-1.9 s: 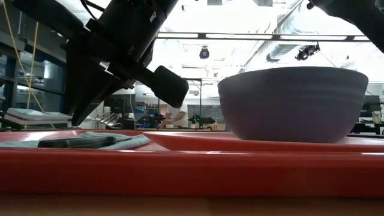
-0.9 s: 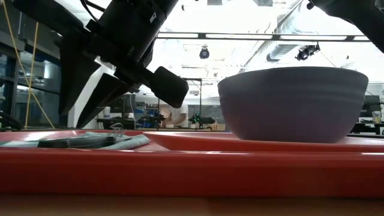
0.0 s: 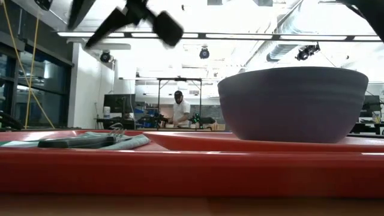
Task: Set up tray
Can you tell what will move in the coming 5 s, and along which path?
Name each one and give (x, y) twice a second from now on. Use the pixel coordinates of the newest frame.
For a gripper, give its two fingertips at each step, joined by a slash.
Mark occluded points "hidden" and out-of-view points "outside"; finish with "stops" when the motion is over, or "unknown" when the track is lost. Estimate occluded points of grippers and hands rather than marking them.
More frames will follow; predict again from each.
robot's left gripper: outside outside (73, 1)/outside (74, 6)/(72, 3) (77, 10)/(76, 8) (76, 35)/(79, 33) (86, 64)/(101, 58) (93, 93)/(112, 90) (97, 101)/(117, 98) (103, 116)/(126, 111) (92, 125)/(117, 124)
robot's right gripper: (70, 32)/(84, 43) outside (214, 1)/(221, 3) outside (295, 1)/(295, 1) (299, 35)/(299, 35) (300, 38)/(300, 38) (297, 32)/(297, 32) (292, 35)/(292, 35) (292, 33)/(292, 33) (295, 29)/(295, 29)

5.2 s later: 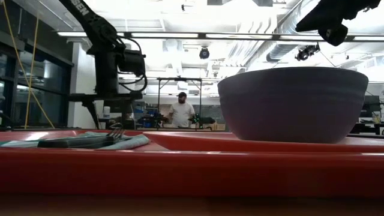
spoon with teal handle: hidden hidden hidden hidden hidden hidden (116, 124) (95, 92) (76, 96) (58, 109) (47, 121)
robot's left gripper: (98, 128)/(122, 126) (97, 133)/(121, 131) (97, 133)/(121, 132) (96, 140)/(121, 139) (97, 140)/(118, 140) (106, 140)/(110, 140) (116, 125)/(120, 124) (94, 95)/(98, 94) (38, 60)/(43, 57) outside/(1, 57) outside/(2, 120)
robot's right gripper: (296, 28)/(296, 28) (296, 28)/(296, 28) (297, 28)/(297, 28) (297, 27)/(297, 27) (297, 27)/(297, 27) (297, 27)/(297, 27) (297, 27)/(297, 27) (296, 28)/(296, 28) (294, 23)/(294, 23) stops

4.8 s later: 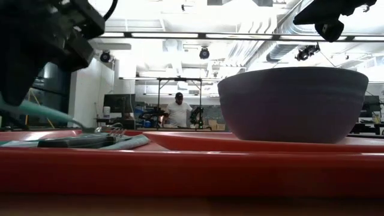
fork with pale handle: (67, 140) (69, 140) (69, 140) (74, 140) (75, 140) (77, 140) (80, 140) (82, 140) stops
spoon with teal handle: (47, 116) (47, 128) (48, 133) (48, 137) (49, 128) (50, 134) (51, 138) stops
knife with black handle: (82, 142) (82, 142) (82, 142) (88, 142) (89, 142) (91, 143) (94, 143) (97, 143) stops
light blue napkin: (83, 142) (83, 142) (83, 142) (87, 142) (87, 142) (89, 143) (92, 143) (94, 143) stops
robot's left gripper: outside/(7, 100) (13, 128)/(21, 127) (25, 137)/(33, 136) (15, 142)/(25, 141) (7, 129)/(16, 128) (3, 142)/(13, 141) (9, 146)/(43, 140) (17, 143)/(62, 134) (54, 103)/(83, 103) (158, 81)/(178, 74) (172, 40)/(183, 33)
robot's right gripper: (293, 21)/(293, 21) (294, 20)/(294, 20) (294, 20)/(294, 20) (294, 20)/(294, 20) (294, 21)/(294, 21) (294, 19)/(294, 19) (295, 16)/(295, 16) (295, 15)/(295, 15) (295, 15)/(295, 15) (295, 14)/(295, 14) outside

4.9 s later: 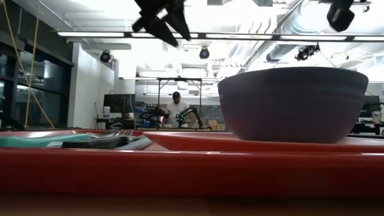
robot's left gripper: (178, 47)/(191, 41) (132, 9)/(139, 6) (98, 16)/(101, 12) (75, 22)/(71, 14) (87, 30)/(77, 21) (96, 42)/(85, 32) (102, 54)/(92, 43) (99, 52)/(85, 48) (99, 66)/(82, 70) (99, 64)/(82, 74) (99, 64)/(83, 74)
robot's right gripper: outside outside outside outside outside outside (310, 2)/(310, 2) (300, 44)/(300, 44) (301, 61)/(301, 61) stops

